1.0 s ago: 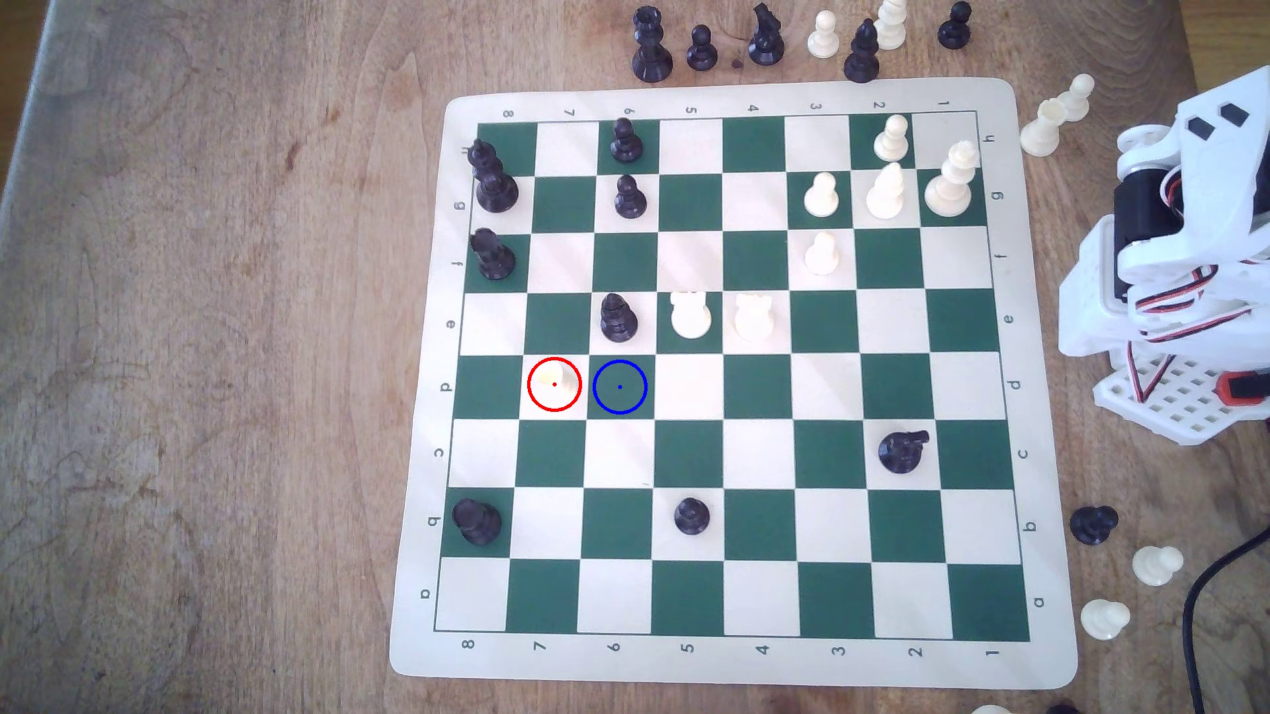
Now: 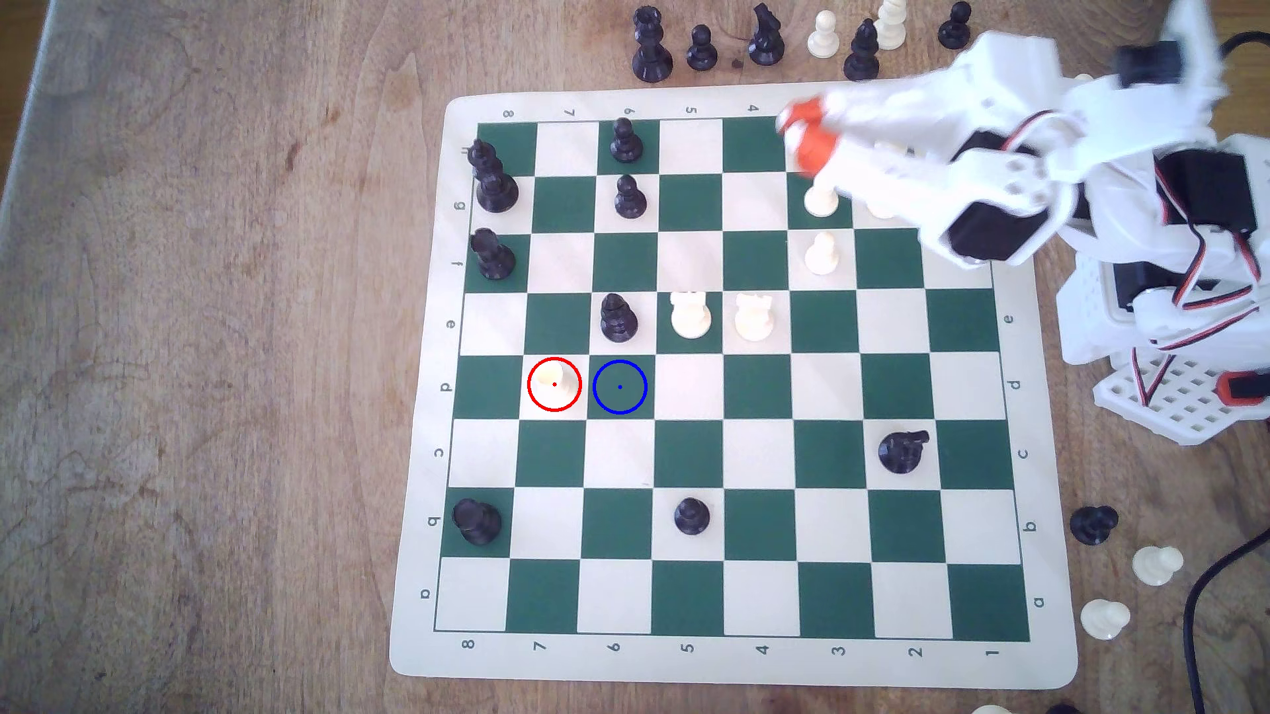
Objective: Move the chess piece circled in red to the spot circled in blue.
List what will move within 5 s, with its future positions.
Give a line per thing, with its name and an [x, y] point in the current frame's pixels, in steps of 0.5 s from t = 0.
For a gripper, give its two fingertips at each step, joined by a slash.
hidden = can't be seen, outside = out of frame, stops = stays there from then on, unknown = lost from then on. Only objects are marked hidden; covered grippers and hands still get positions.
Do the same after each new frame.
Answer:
gripper: [784, 157]/[784, 157] [705, 210]/[706, 206] [619, 343]/[618, 329] [557, 382]/[557, 353] [541, 392]/[543, 346] [548, 381]/[551, 335] [533, 378]/[536, 334] [540, 386]/[542, 347] [541, 396]/[541, 374] [538, 392]/[538, 373] [595, 417]/[594, 397]

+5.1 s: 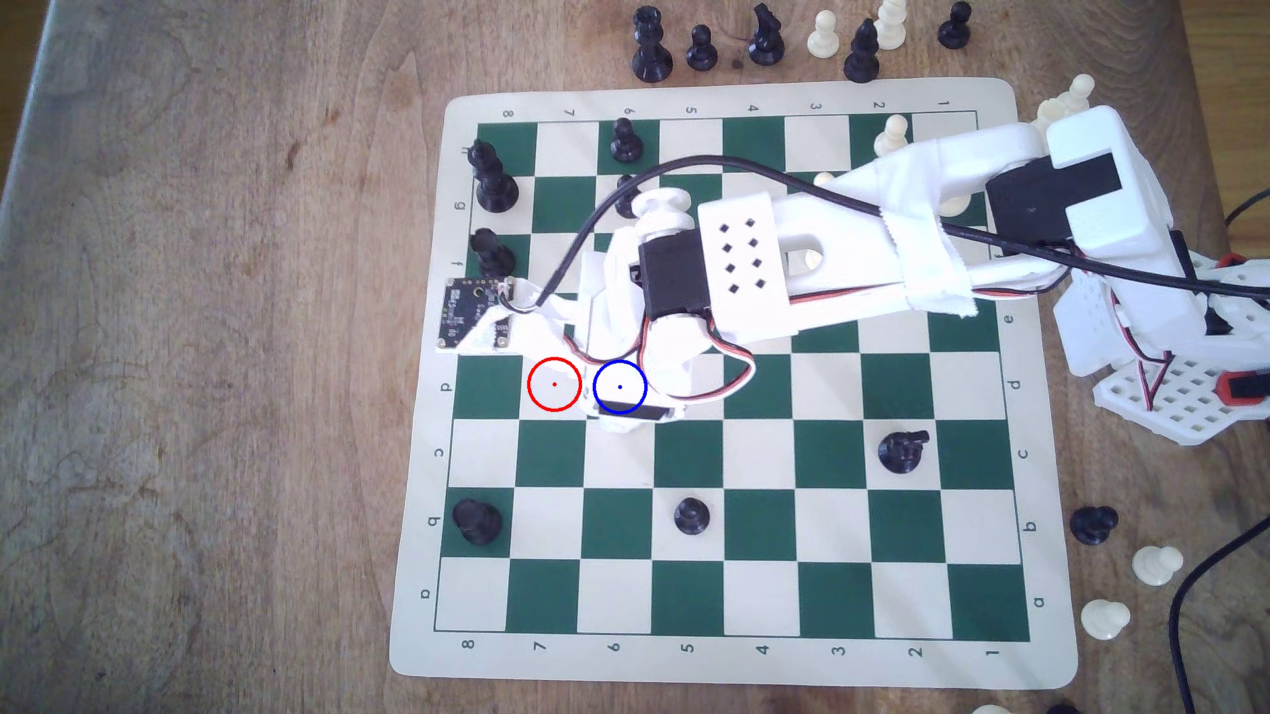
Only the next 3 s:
gripper: [611, 419]/[609, 400] [610, 405]/[608, 386] [601, 396]/[600, 377] [601, 388]/[599, 370] [602, 389]/[600, 370] [606, 393]/[603, 351] [628, 384]/[625, 327]

